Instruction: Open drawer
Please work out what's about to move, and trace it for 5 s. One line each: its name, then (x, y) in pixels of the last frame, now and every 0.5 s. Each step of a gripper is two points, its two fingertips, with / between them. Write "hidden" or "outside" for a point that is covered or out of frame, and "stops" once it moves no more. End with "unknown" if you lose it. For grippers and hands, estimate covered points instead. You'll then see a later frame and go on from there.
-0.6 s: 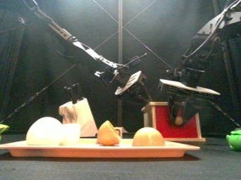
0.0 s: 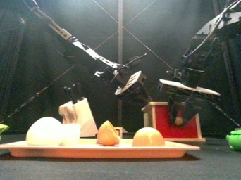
red wooden drawer with round knob: (175, 122) (176, 122) (177, 121) (178, 121) (181, 120) (185, 120) (187, 120) (188, 120) (188, 120) (189, 122) (189, 123)
right gripper: (172, 124)/(183, 125) (173, 124)/(184, 125) (175, 124)/(185, 125) (177, 123)/(188, 124) (180, 123)/(192, 124) (185, 123)/(197, 124) (188, 123)/(200, 125) (190, 123)/(203, 125) (190, 123)/(203, 125) (187, 121)/(206, 126) (188, 112)/(207, 119)

